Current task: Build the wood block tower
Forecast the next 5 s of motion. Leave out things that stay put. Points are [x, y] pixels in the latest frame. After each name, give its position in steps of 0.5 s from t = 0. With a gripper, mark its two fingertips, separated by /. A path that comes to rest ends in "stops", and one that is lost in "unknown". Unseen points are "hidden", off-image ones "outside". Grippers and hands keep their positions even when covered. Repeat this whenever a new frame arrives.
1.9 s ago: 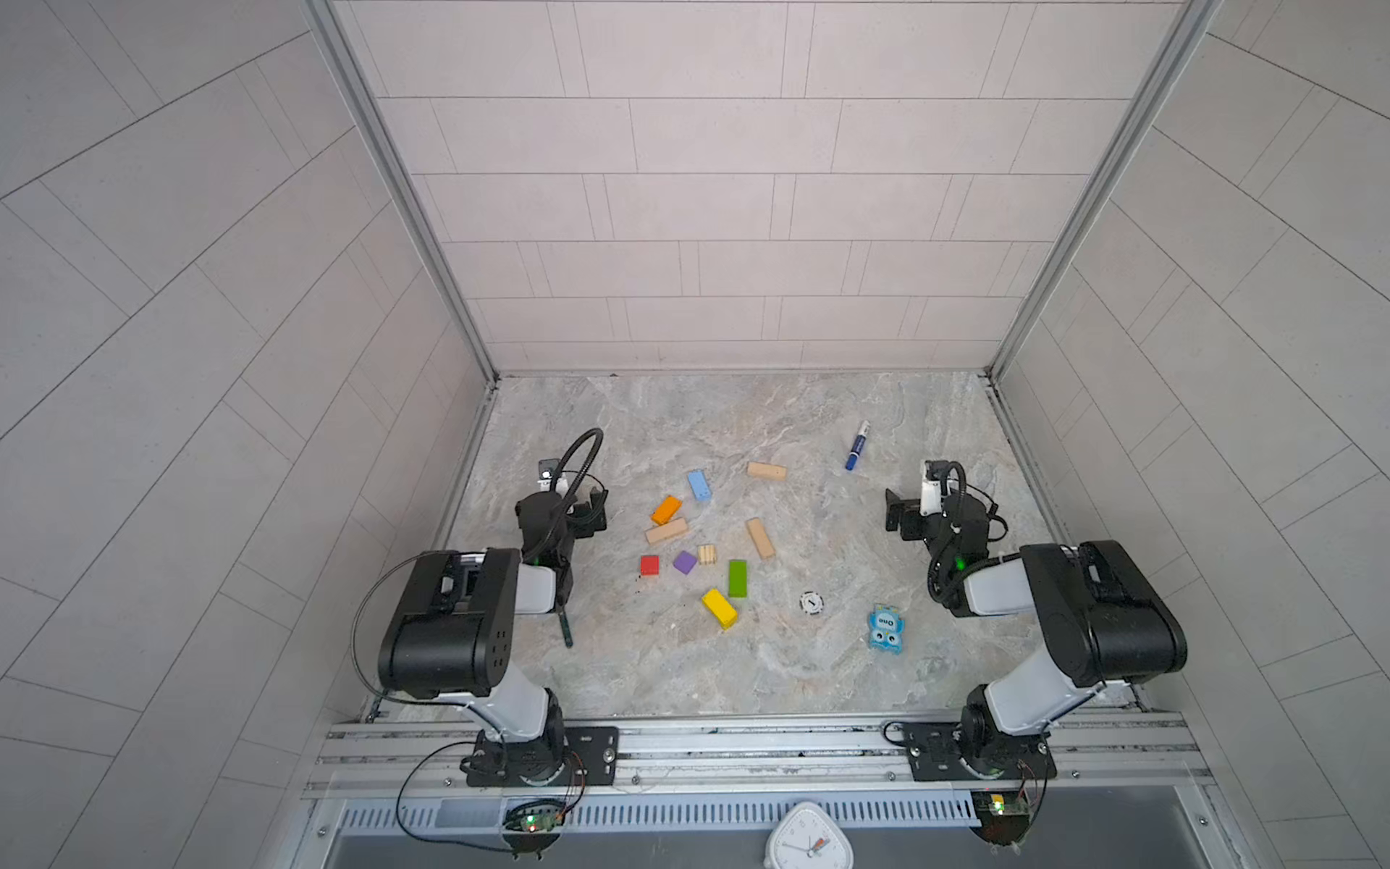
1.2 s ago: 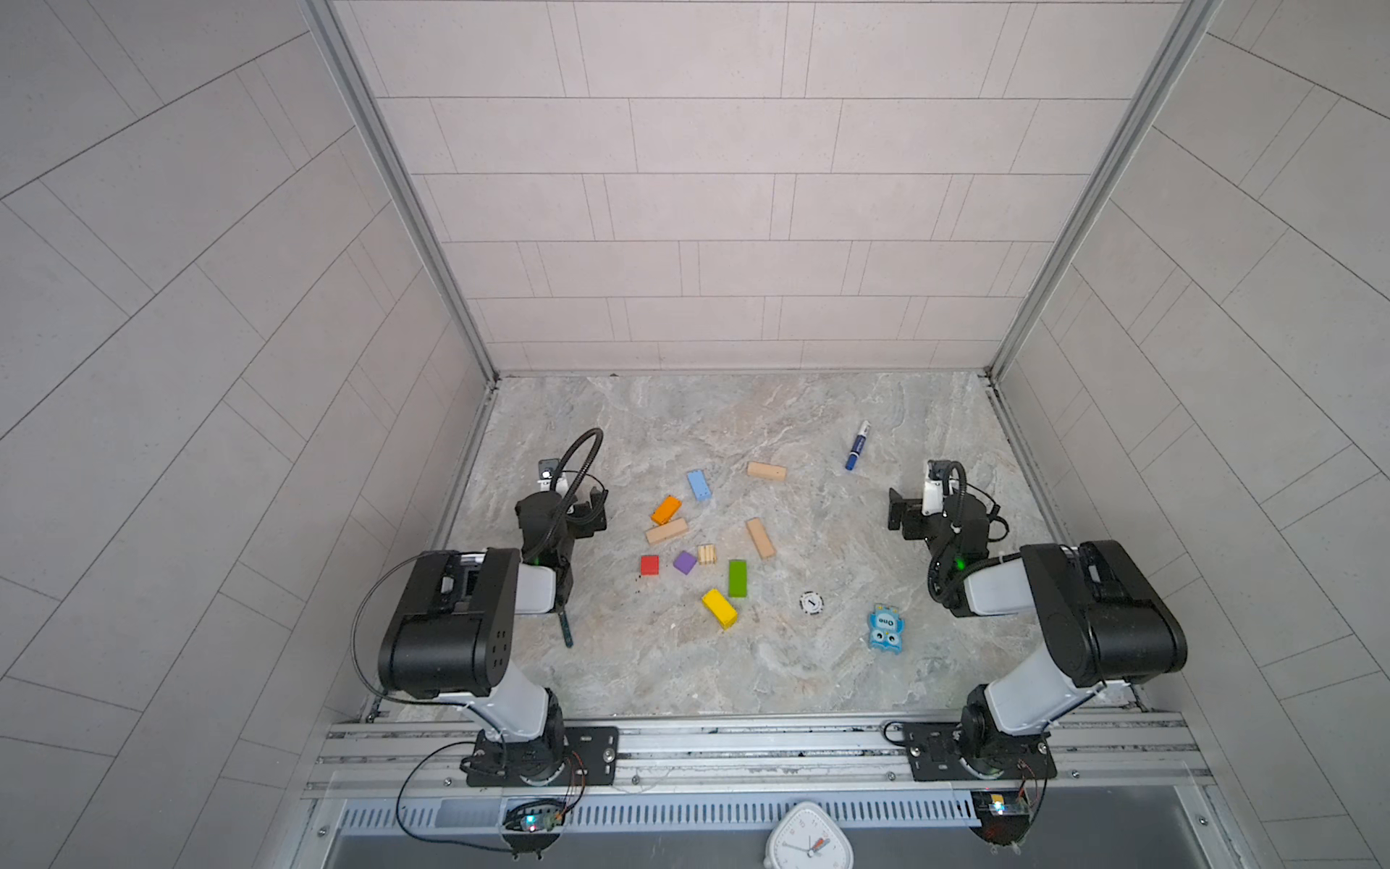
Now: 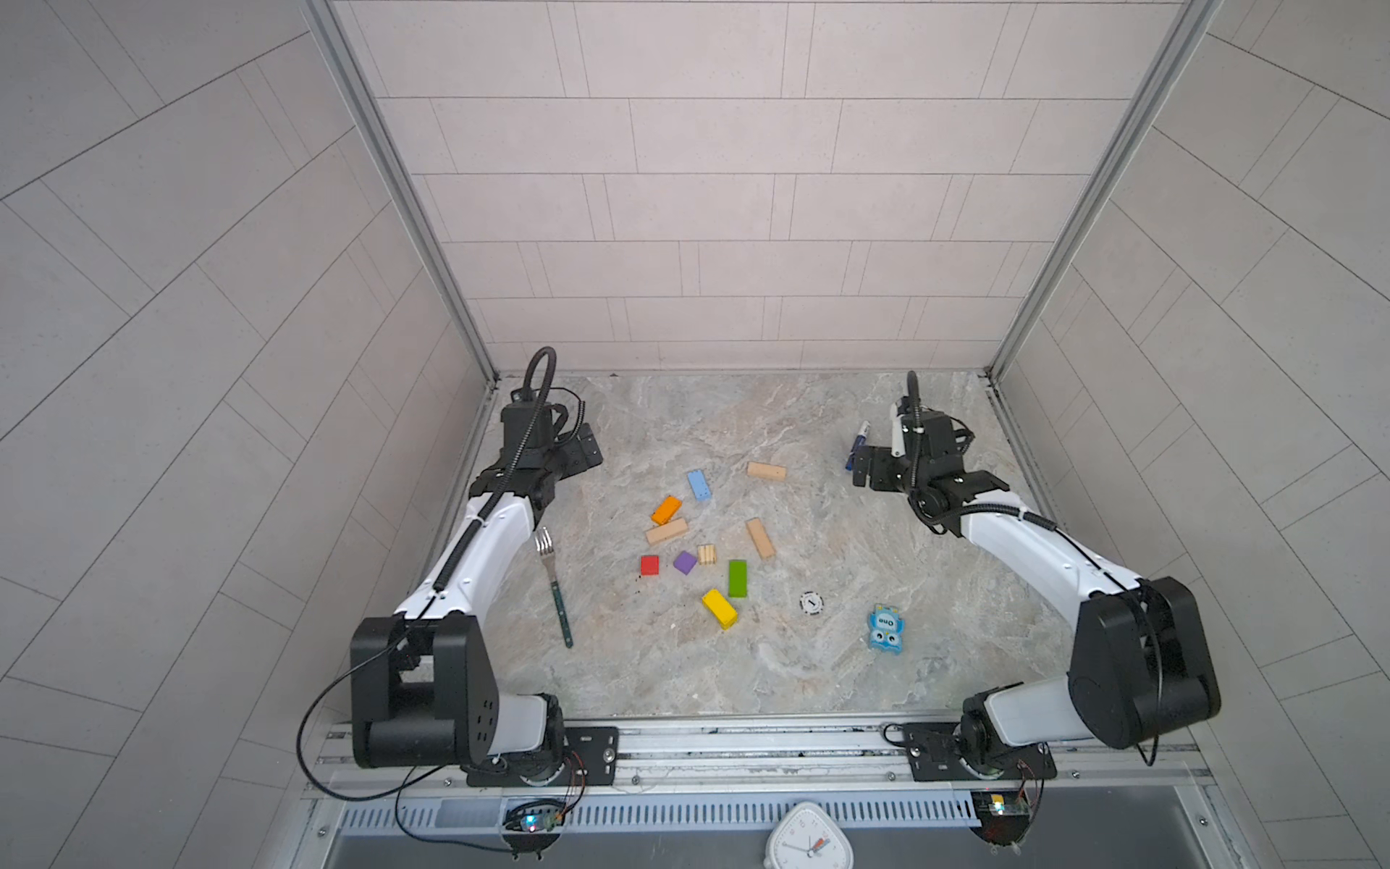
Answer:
left gripper: [591, 428]/[602, 461] [636, 445]/[645, 480] [682, 467]/[686, 502] [677, 478]/[682, 513] stops
right gripper: [854, 450]/[851, 484] [806, 476]/[810, 513] [771, 530]/[778, 567] [754, 539]/[762, 575] [745, 543]/[754, 578] [751, 545]/[760, 580] [769, 528]/[773, 563] [747, 517]/[750, 552] [737, 515]/[739, 547] [741, 520]/[742, 547] [751, 526]/[751, 543]

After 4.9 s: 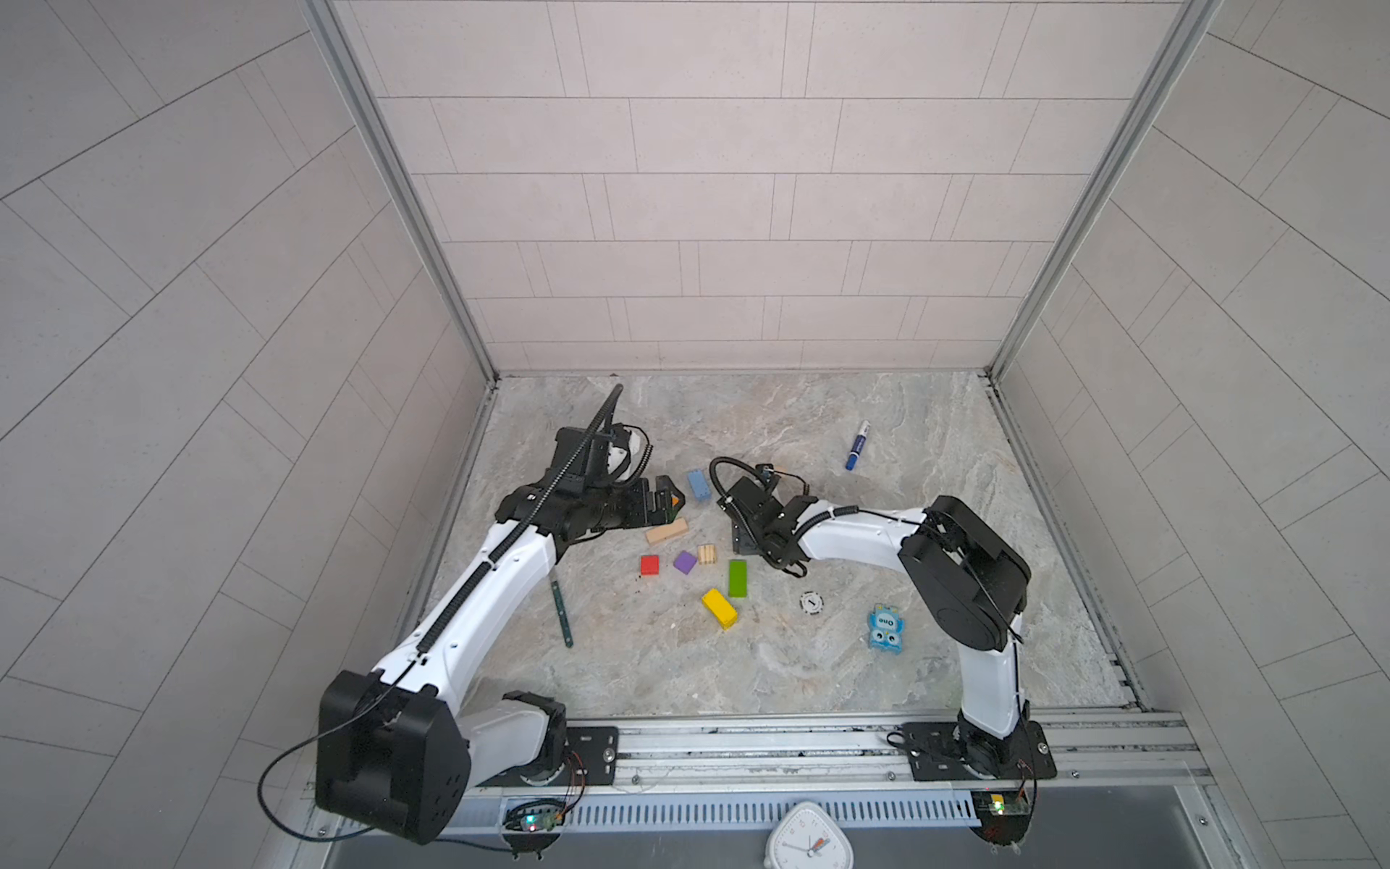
right gripper: [749, 526]/[749, 543] [764, 526]/[764, 541] [772, 523]/[772, 541] [759, 507]/[759, 535] [746, 475]/[746, 508] [743, 458]/[741, 488] [750, 459]/[748, 482] [758, 464]/[756, 481] [766, 473]/[765, 488] [774, 493]/[774, 508] [774, 502]/[774, 517]

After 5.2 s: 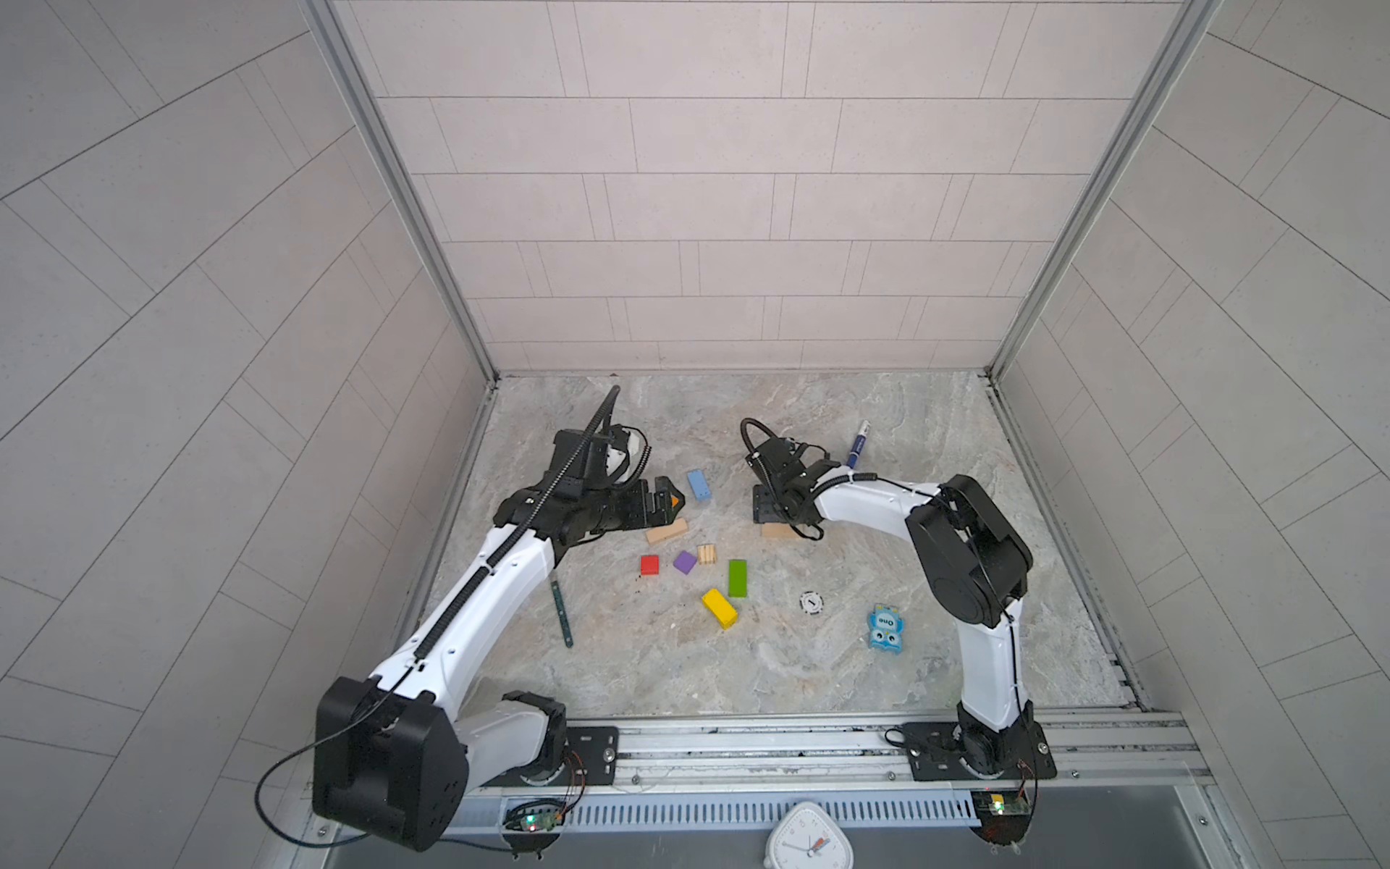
left gripper: [675, 482]/[680, 517] [675, 482]/[680, 517] [675, 482]/[680, 517] [675, 482]/[680, 517] [675, 482]/[680, 517] [675, 482]/[680, 517] [675, 483]/[680, 518] [671, 494]/[678, 526] [675, 500]/[684, 532] [669, 509]/[680, 535] [664, 515]/[675, 539]
right gripper: [773, 504]/[773, 519] [775, 506]/[775, 521] [775, 506]/[775, 521] [774, 506]/[774, 523] [769, 502]/[769, 525] [765, 500]/[765, 528] [758, 492]/[758, 525] [761, 479]/[766, 518] [806, 529]/[819, 568] stops

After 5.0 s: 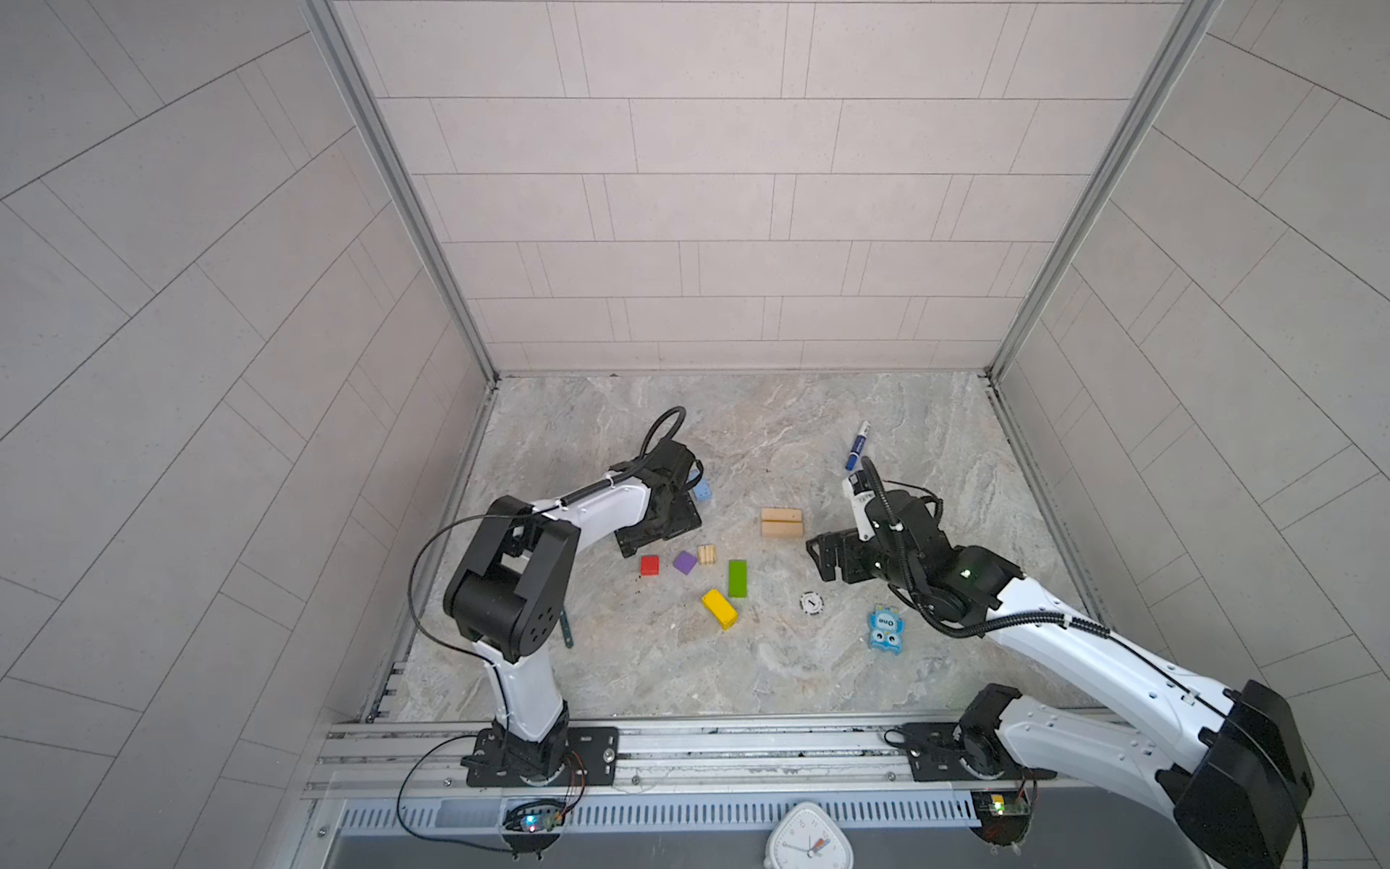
left gripper: [665, 515]/[675, 539] [662, 519]/[673, 541] [664, 523]/[671, 537] [666, 522]/[673, 535] [703, 516]/[705, 529] [753, 526]/[754, 539] [775, 547]/[775, 561] [780, 539]/[780, 552] stops
right gripper: [806, 539]/[821, 578] [804, 539]/[821, 578] [804, 539]/[821, 578] [804, 539]/[821, 578] [811, 533]/[827, 572] [833, 530]/[846, 569] [849, 532]/[862, 571] stops

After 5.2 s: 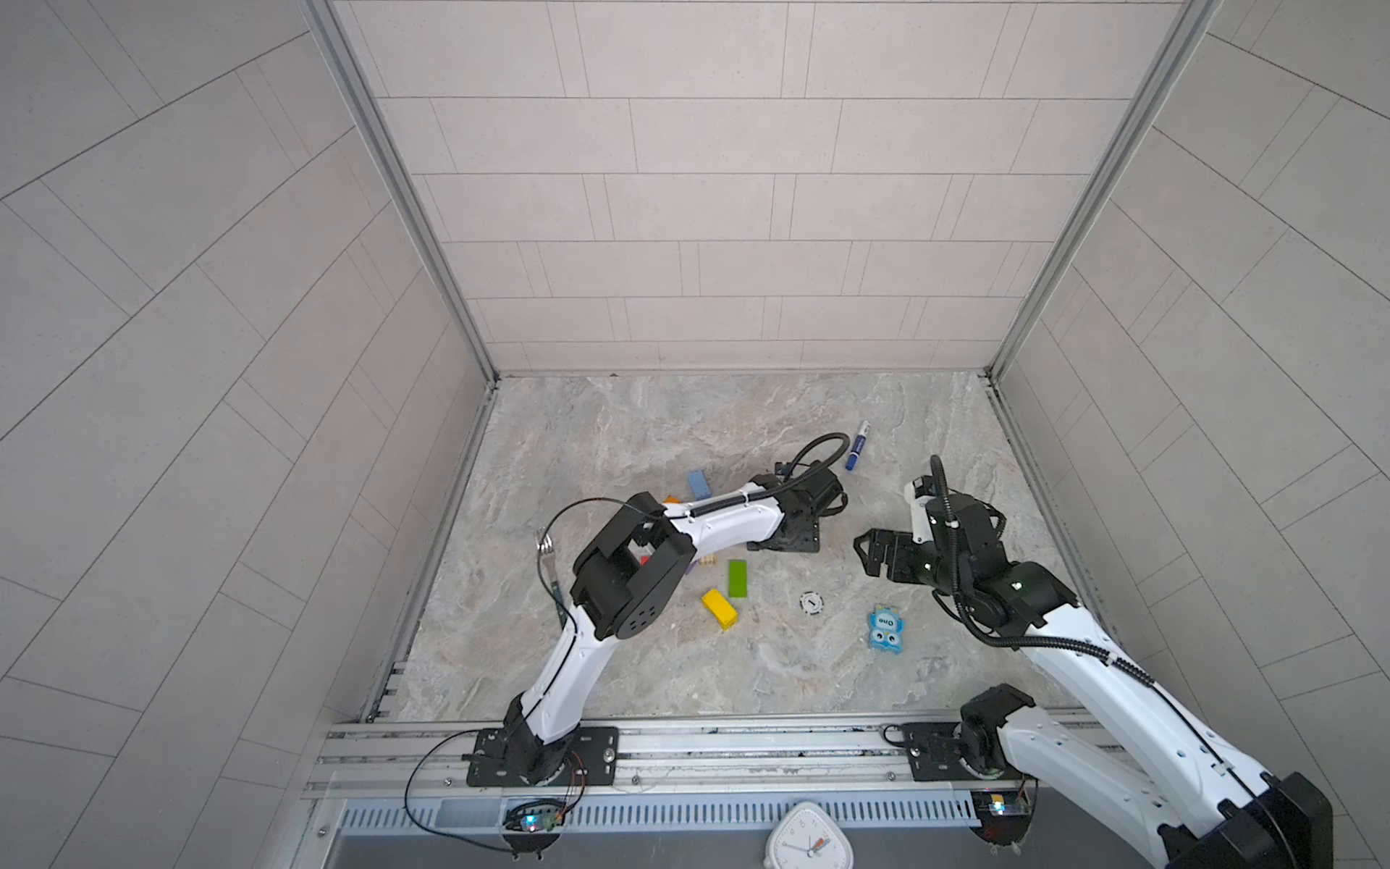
left gripper: [782, 534]/[782, 547] [783, 533]/[783, 549] [785, 531]/[785, 551] [789, 521]/[789, 543] [777, 507]/[776, 530] [736, 492]/[734, 520] [696, 477]/[692, 510] [676, 471]/[671, 505] [670, 471]/[664, 503] stops
right gripper: [854, 534]/[867, 574] [852, 536]/[865, 575] [851, 537]/[864, 576] [851, 537]/[864, 576] [844, 538]/[859, 577] [825, 543]/[845, 581] [807, 548]/[831, 585] [798, 555]/[824, 592] [795, 563]/[822, 601] stops

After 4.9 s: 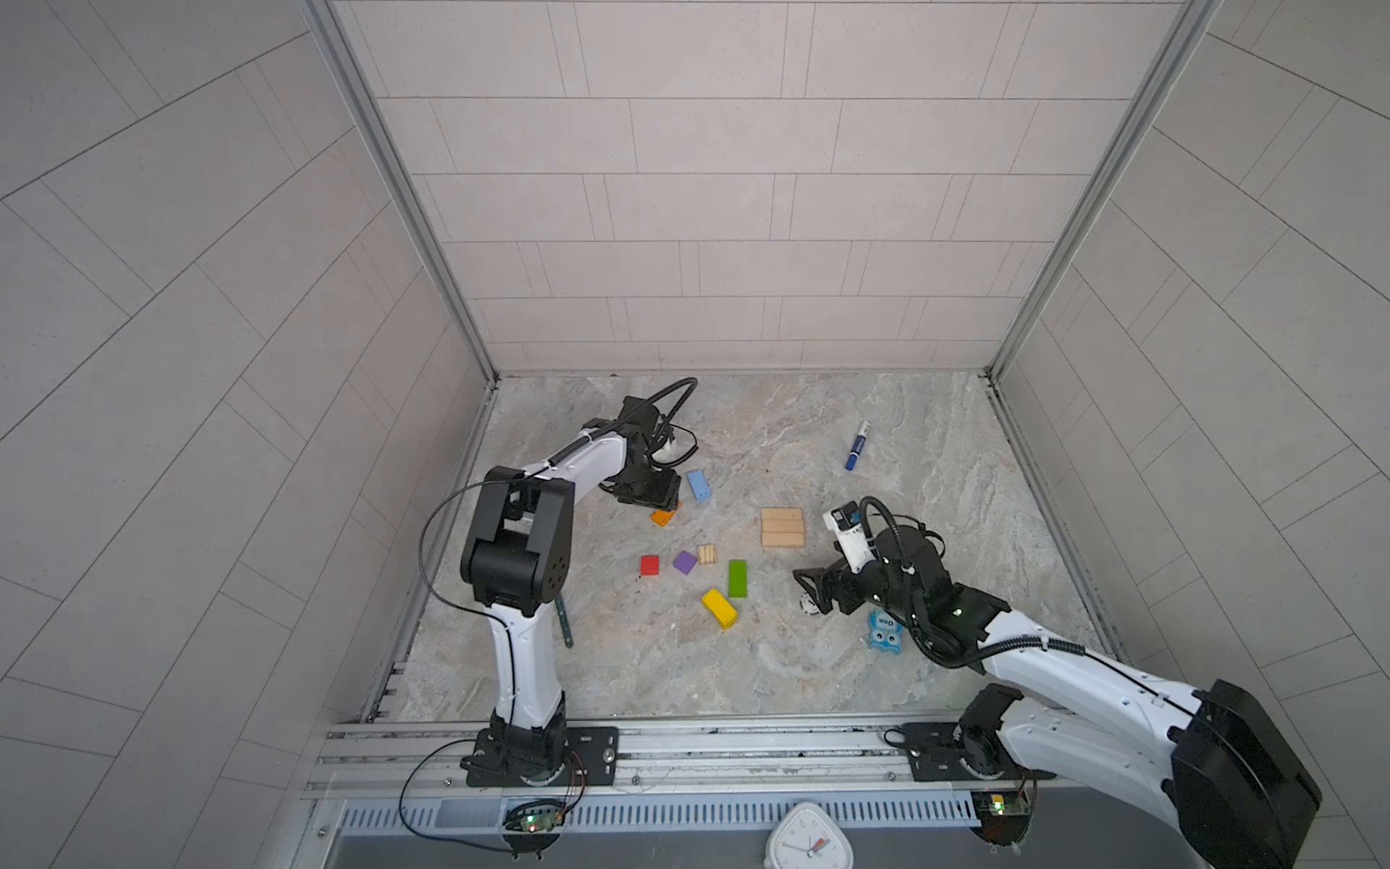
orange block: [665, 511] [665, 511] [665, 511] [666, 511] [671, 513] [679, 510] [702, 504] [734, 504] hidden hidden hidden
left gripper: [671, 480]/[660, 508] [672, 489]/[662, 513] [665, 497]/[667, 515] [661, 504]/[673, 517] [664, 507]/[677, 517] [673, 507]/[687, 515] [696, 502]/[711, 508] [733, 504]/[749, 510] [751, 510]/[766, 514] [756, 516]/[771, 519] [761, 522]/[776, 524]

